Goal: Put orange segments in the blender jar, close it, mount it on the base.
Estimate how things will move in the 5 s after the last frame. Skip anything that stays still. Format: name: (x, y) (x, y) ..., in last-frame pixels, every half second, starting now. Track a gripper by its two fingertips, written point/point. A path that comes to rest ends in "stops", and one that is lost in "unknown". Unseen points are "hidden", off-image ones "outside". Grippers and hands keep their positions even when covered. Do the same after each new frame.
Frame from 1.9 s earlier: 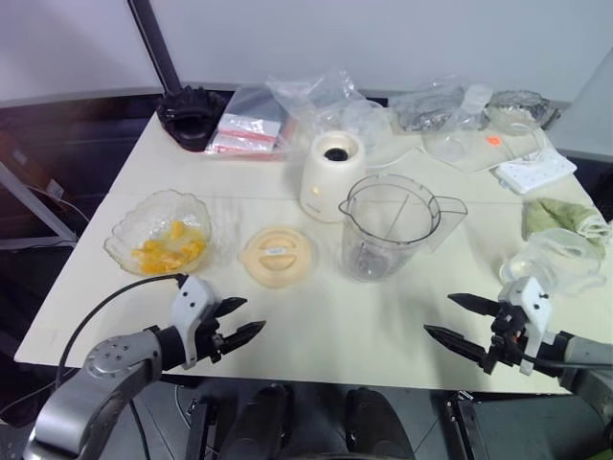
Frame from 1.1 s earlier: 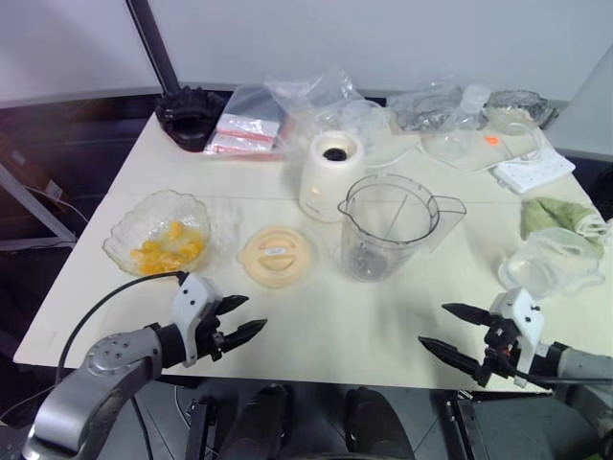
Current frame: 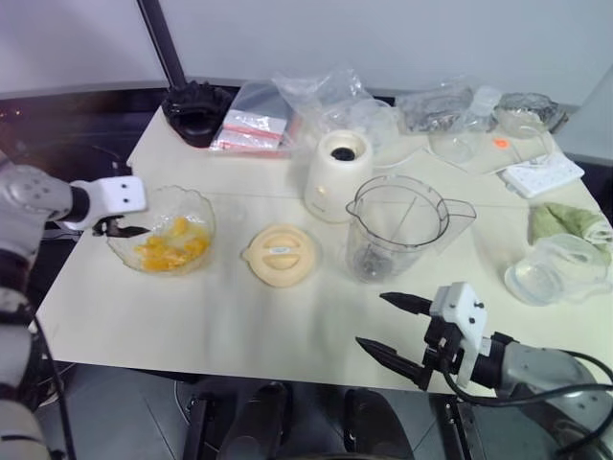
orange segment: (176, 255) (176, 255) (176, 255) (180, 255) (180, 253) (168, 232) (153, 209) (150, 173) (290, 110) (380, 156) (387, 232)
translucent plastic measuring cup: (559, 268) (554, 266) (548, 264) (546, 264) (546, 264) (544, 262) (538, 259) (543, 261) (544, 262) stops
clear blender jar: (394, 229) (389, 228) (386, 227) (385, 227) (385, 227) (383, 227) (378, 225) (383, 226) stops
left gripper: (150, 230)/(139, 213) (183, 251)/(181, 228) (191, 253)/(188, 231) (197, 251)/(193, 236) (195, 248)/(192, 241) (176, 228)/(174, 223) (163, 205)/(160, 201) (163, 170)/(160, 166) (304, 106)/(301, 100) (393, 156)/(391, 150) (412, 190)/(405, 163)
right gripper: (355, 337)/(379, 295) (357, 336)/(382, 296) (358, 328)/(385, 288) (361, 325)/(387, 286) (361, 322)/(389, 284) (364, 317)/(390, 279) (373, 305)/(401, 270) (380, 301)/(412, 268) (429, 303)/(468, 277) (456, 277)/(502, 257) (462, 272)/(513, 254)

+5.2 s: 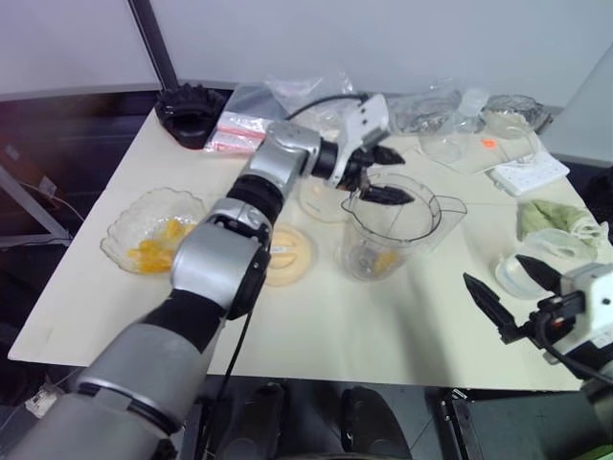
translucent plastic measuring cup: (547, 264) (545, 260) (551, 262) (547, 259) (542, 254) (543, 230) (530, 133) (479, 121) (446, 143) (440, 145) (437, 146)
left gripper: (414, 199)/(405, 161) (344, 189)/(334, 145) (325, 246)/(313, 201) (325, 246)/(311, 201) (320, 250)/(306, 204) (312, 249)/(298, 203) (302, 223)/(290, 179) (305, 225)/(295, 180) (304, 231)/(292, 186) stops
right gripper: (464, 273)/(515, 255) (519, 286)/(577, 285) (559, 289)/(608, 283) (569, 280)/(606, 270) (571, 263)/(597, 257) (574, 239)/(586, 235) (565, 143)/(576, 138) (524, 110)/(533, 104) (487, 119)/(494, 111) (472, 109)/(478, 100) (467, 105)/(474, 96)

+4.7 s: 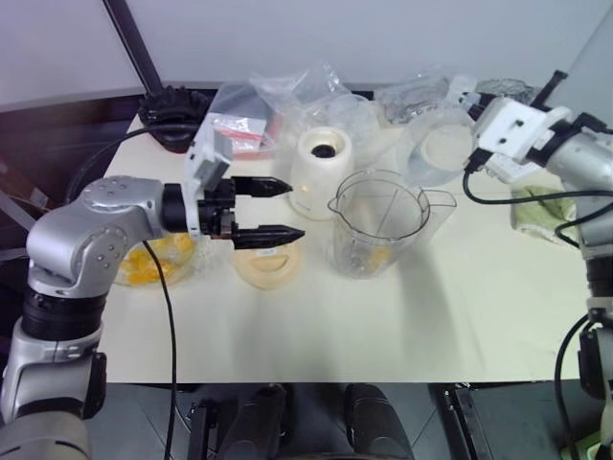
translucent plastic measuring cup: (438, 146) (437, 146) (473, 178) (510, 210) (536, 241) (532, 239) (527, 237) (537, 243) stops
left gripper: (305, 234)/(293, 189) (305, 233)/(292, 189) (306, 238)/(295, 195) (308, 243)/(297, 200) (308, 247)/(297, 204) (302, 255)/(291, 213) (298, 257)/(288, 215) (274, 256)/(266, 219) (273, 258)/(270, 225) (289, 265)/(289, 238) (287, 263)/(287, 246)
right gripper: (467, 105)/(474, 97) (467, 104)/(474, 96) (504, 154)/(512, 148) (541, 204)/(549, 199) (565, 249)/(575, 245) (558, 252)/(574, 248) (548, 261)/(582, 256) (536, 287)/(580, 284) (496, 308)/(532, 292) (454, 295)/(487, 276) (439, 289)/(470, 269)

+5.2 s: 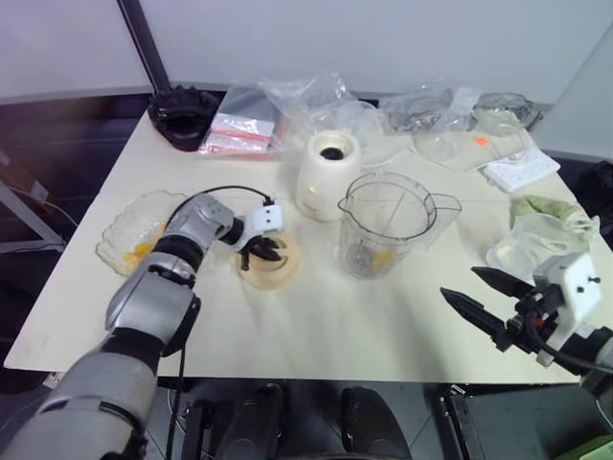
orange segment: (383, 260) (395, 264) (389, 262) (389, 262) (389, 262) (389, 262) (389, 262) (389, 262) (392, 264) (396, 268) (396, 268)
translucent plastic measuring cup: (537, 246) (553, 257) (546, 250) (546, 250) (546, 250) (546, 250) (546, 250) (546, 250) (547, 254) (551, 263) (551, 263)
beige blender lid: (268, 259) (329, 87) (395, 156) (404, 191) (400, 209) (400, 211) (398, 211) (397, 211) (397, 211) (402, 215) (403, 216)
clear blender jar: (383, 225) (398, 229) (392, 227) (392, 227) (392, 227) (392, 227) (392, 227) (392, 227) (392, 230) (396, 235) (396, 235)
left gripper: (282, 259)/(280, 247) (345, 90)/(341, 65) (415, 158)/(412, 138) (421, 195)/(420, 175) (416, 213)/(415, 194) (415, 216)/(415, 197) (414, 215)/(413, 197) (412, 215)/(411, 196) (413, 213)/(410, 196) (420, 215)/(415, 199) (422, 223)/(412, 192)
right gripper: (441, 287)/(471, 268) (457, 274)/(491, 260) (446, 257)/(483, 247) (444, 257)/(483, 249) (440, 257)/(479, 250) (424, 248)/(456, 240) (426, 235)/(449, 228) (430, 231)/(443, 227) (431, 231)/(443, 228) (436, 235)/(447, 232) (437, 236)/(448, 234)

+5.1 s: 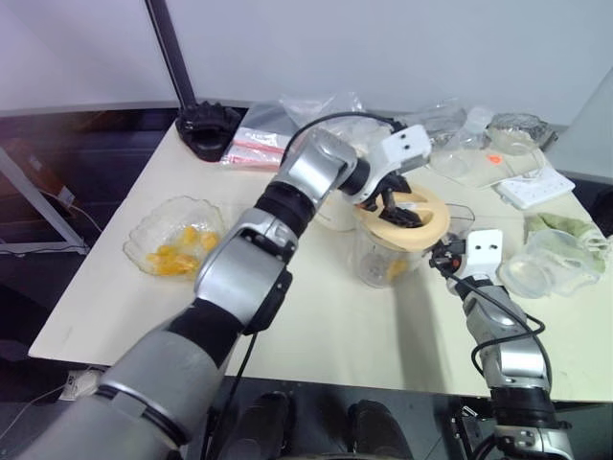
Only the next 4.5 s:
orange segment: (396, 268) (415, 229) (439, 180) (432, 128) (363, 113) (339, 131) (335, 139) (335, 142) stops
translucent plastic measuring cup: (551, 263) (548, 256) (544, 249) (540, 242) (542, 237) (534, 236) stops
beige blender lid: (403, 217) (429, 162) (461, 94) (455, 21) (370, 5) (337, 28) (322, 45) (325, 47) (328, 50) (330, 52)
clear blender jar: (396, 235) (419, 190) (447, 135) (440, 76) (361, 64) (333, 86) (322, 95) (324, 98) (326, 100) (328, 102)
left gripper: (422, 225)/(411, 191) (380, 224)/(366, 190) (328, 224)/(309, 190) (283, 224)/(260, 193) (258, 204)/(230, 176) (245, 197)/(215, 169) (246, 199)/(215, 172) (248, 198)/(217, 172) stops
right gripper: (437, 237)/(448, 234) (462, 192)/(474, 188) (493, 137)/(506, 132) (492, 72)/(505, 68) (416, 41)/(428, 36) (386, 59)/(397, 54) (370, 67)/(382, 62) (370, 72)/(385, 67) (370, 77)/(387, 71) (369, 80)/(390, 74)

